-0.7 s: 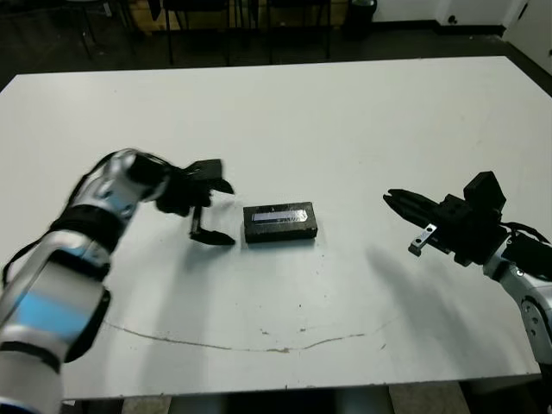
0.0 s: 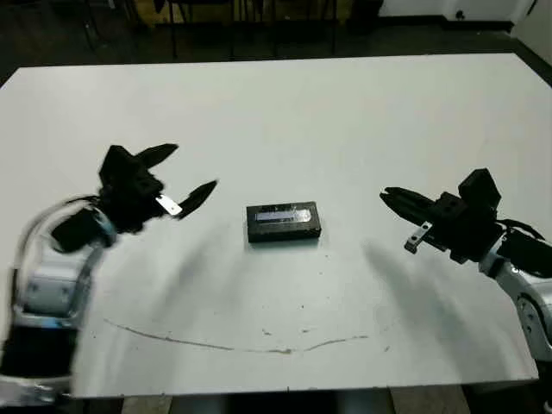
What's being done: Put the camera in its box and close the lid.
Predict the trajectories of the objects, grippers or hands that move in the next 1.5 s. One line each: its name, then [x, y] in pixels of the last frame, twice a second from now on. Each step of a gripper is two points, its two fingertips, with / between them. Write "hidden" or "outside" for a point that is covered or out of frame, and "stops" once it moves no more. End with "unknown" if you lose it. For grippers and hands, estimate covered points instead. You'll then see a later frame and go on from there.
left gripper: [178, 146]/[216, 181] [260, 139]/[280, 148] [283, 199]/[289, 203] [274, 208]/[280, 211]

